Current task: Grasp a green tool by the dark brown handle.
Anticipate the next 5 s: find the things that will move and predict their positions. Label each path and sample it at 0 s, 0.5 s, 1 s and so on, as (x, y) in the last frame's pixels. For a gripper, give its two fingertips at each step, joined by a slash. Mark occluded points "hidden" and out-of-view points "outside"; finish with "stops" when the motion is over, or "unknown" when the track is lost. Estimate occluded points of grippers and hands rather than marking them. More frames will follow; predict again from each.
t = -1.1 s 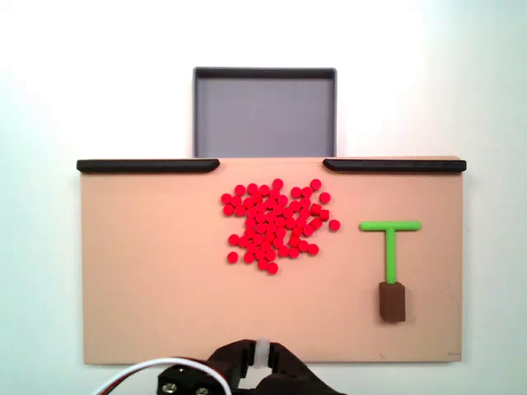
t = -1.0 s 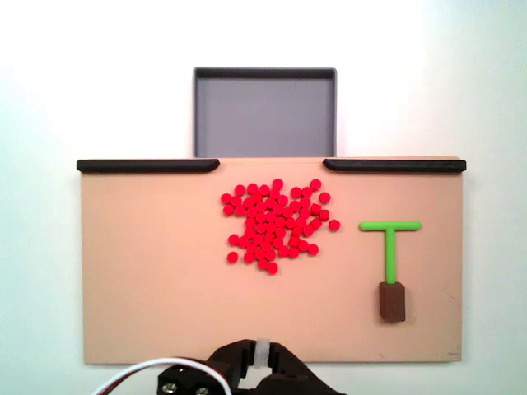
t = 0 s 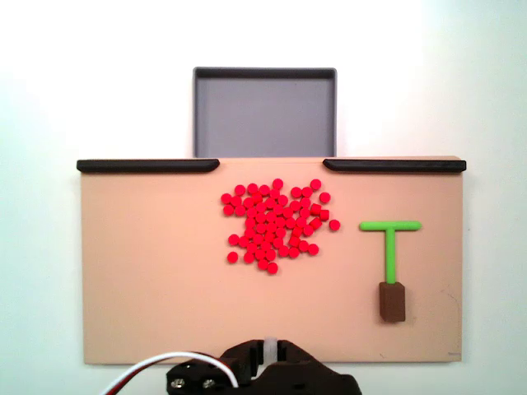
black robot gripper: (267, 342)/(274, 342) (286, 340)/(293, 340) (345, 344)/(353, 344) (390, 337)/(398, 337) (401, 328)/(417, 328) (372, 321)/(425, 320) (374, 310)/(427, 308) (369, 300)/(421, 300) (363, 298)/(415, 300) (370, 299)/(411, 300) (379, 299)/(407, 299)

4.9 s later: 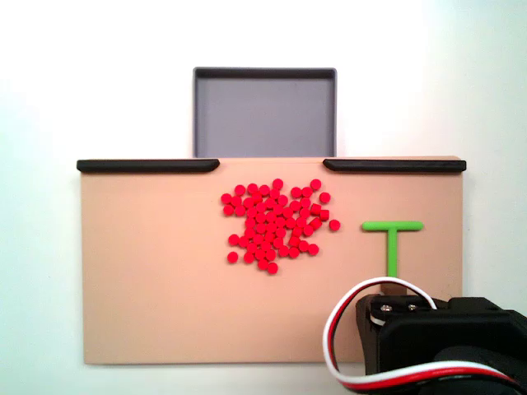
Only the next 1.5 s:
green T-shaped tool with brown handle: (393, 271) (390, 269) (333, 323) (264, 323)
black robot gripper: (380, 300)/(408, 300) (375, 298)/(403, 299) (318, 355)/(349, 356) (248, 354)/(279, 355)

